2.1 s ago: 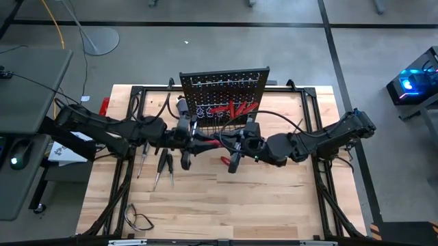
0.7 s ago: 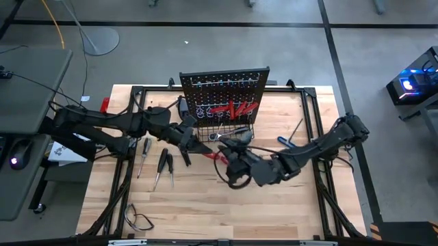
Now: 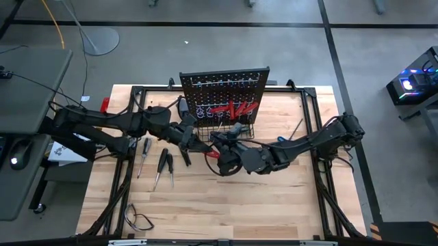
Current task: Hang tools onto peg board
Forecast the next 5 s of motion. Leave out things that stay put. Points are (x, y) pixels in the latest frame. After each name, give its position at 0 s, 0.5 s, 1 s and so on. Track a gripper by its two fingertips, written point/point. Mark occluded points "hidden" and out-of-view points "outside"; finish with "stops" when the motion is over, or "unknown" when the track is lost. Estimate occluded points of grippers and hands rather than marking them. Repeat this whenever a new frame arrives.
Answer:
red T-handle hex key: (214, 150) (216, 138) (220, 132) (209, 113) (210, 103) (208, 99) (205, 102) (208, 107) (211, 109) stops
robot's left gripper: (211, 152)/(212, 152) (214, 140)/(214, 139) (199, 122)/(197, 123) (181, 122)/(182, 130) (185, 121)/(187, 130) (182, 121)/(185, 131) (182, 120)/(184, 130) (182, 120)/(184, 130) (181, 120)/(184, 129) (185, 142)/(186, 150) (190, 155)/(192, 161)
robot's right gripper: (210, 138)/(211, 133) (215, 132)/(215, 132) (220, 137)/(220, 137) (201, 121)/(201, 121) (204, 105)/(204, 105) (205, 99)/(205, 99) (204, 104)/(204, 104) (202, 108)/(210, 104) (213, 106)/(222, 101) (221, 140)/(226, 132) (223, 171)/(227, 164)

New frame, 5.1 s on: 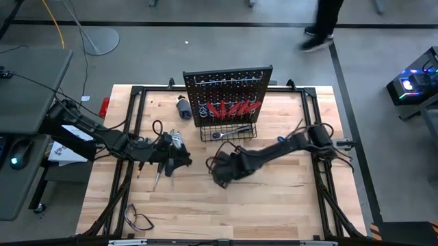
robot's left gripper: (190, 156)/(191, 162) (191, 161)/(191, 166) (192, 160)/(192, 164) (192, 159)/(192, 163) (192, 158)/(192, 163) (192, 158)/(192, 163) (192, 158)/(192, 162) (192, 157)/(193, 162) (193, 148)/(192, 156) stops
robot's right gripper: (223, 170)/(228, 162) (223, 164)/(227, 157) (224, 167)/(228, 160) (226, 168)/(227, 167) (227, 173)/(227, 173) (220, 174)/(220, 172) (221, 176)/(222, 167) (228, 176)/(228, 173) (225, 171)/(225, 171) (250, 177)/(250, 172) (248, 173)/(246, 165)

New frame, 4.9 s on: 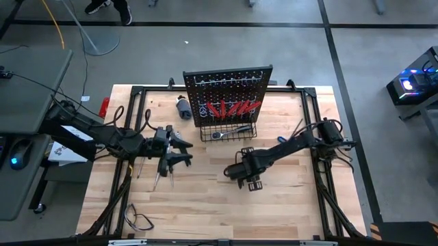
red T-handle hex key: hidden hidden hidden (222, 143) (217, 129) (215, 117) (211, 105) (205, 106) (201, 109) (198, 112) (196, 113)
robot's left gripper: (193, 147)/(192, 156) (193, 144)/(193, 153) (192, 145)/(193, 153) (195, 139)/(195, 148) (202, 133)/(201, 138) (196, 112)/(199, 123) (194, 105)/(199, 118) (195, 104)/(201, 116) (197, 107)/(201, 120) (193, 106)/(198, 115) (195, 110)/(196, 112)
robot's right gripper: (250, 174)/(248, 167) (246, 172)/(244, 168) (242, 170)/(242, 170) (223, 142)/(223, 142) (214, 141)/(214, 141) (215, 118)/(215, 118) (209, 107)/(209, 107) (204, 110)/(204, 110) (197, 114)/(197, 114) (195, 119)/(195, 119) (194, 119)/(194, 119)

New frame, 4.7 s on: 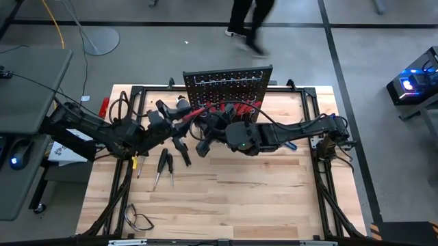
red T-handle hex key: (196, 113) (195, 113) (185, 107) (193, 111) (199, 102) (202, 98) (202, 100) (202, 105) (203, 109) stops
robot's left gripper: (193, 107)/(197, 114) (195, 110)/(196, 112) (184, 103)/(185, 105) (193, 112)/(193, 114) (199, 97)/(199, 99) (203, 94)/(203, 96) (202, 92)/(205, 99) (201, 102)/(202, 112) (182, 162)/(180, 171) (171, 162)/(178, 163) (168, 163)/(176, 163)
robot's right gripper: (194, 120)/(194, 120) (194, 120)/(194, 120) (195, 119)/(198, 115) (220, 118)/(227, 110) (227, 119)/(234, 113) (227, 120)/(233, 114) (227, 120)/(233, 113) (226, 122)/(233, 115) (227, 125)/(233, 118) stops

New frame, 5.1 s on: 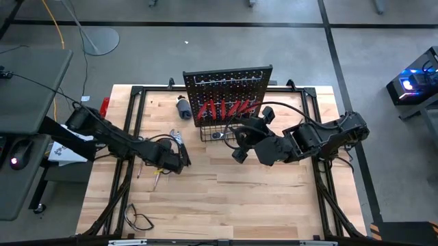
short black screwdriver: hidden (168, 163) hidden hidden (195, 96) (202, 74) (205, 70) (215, 80) (214, 79) (213, 79) (208, 77)
long black screwdriver: (161, 166) (157, 166) (153, 165) stops
robot's left gripper: (168, 161)/(176, 161) (169, 152)/(177, 152) (167, 154)/(171, 155) (186, 137)/(188, 139) (204, 81)/(207, 85) (203, 63)/(207, 67) (207, 59)/(212, 63) (208, 58)/(208, 58) (202, 55)/(202, 55) (186, 78)/(186, 78) (191, 81)/(191, 81)
robot's right gripper: (229, 127)/(235, 119) (230, 127)/(235, 120) (230, 129)/(235, 121) (233, 129)/(239, 121) (259, 119)/(265, 112) stops

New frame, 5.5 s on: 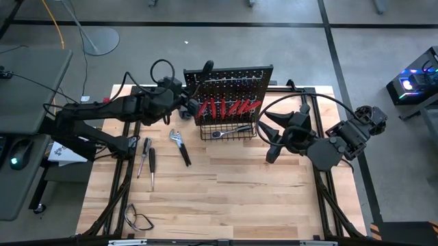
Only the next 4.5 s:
short black screwdriver: (204, 75) (198, 78) (188, 129) hidden hidden (151, 118) (150, 119) (149, 123) (153, 124) (161, 115)
robot's left gripper: (196, 87)/(196, 87) (200, 90)/(200, 90) (201, 90)/(201, 90) (192, 105)/(192, 105) (165, 133)/(165, 133) (155, 116)/(159, 120) (150, 112)/(157, 118) (151, 117)/(156, 122) (156, 120)/(159, 122) (160, 98)/(160, 99)
robot's right gripper: (257, 121)/(264, 113) (257, 121)/(263, 113) (257, 122)/(263, 114) (256, 123)/(262, 115) (256, 123)/(262, 115) (256, 124)/(262, 116) (253, 125)/(259, 117) (249, 124)/(255, 117) stops

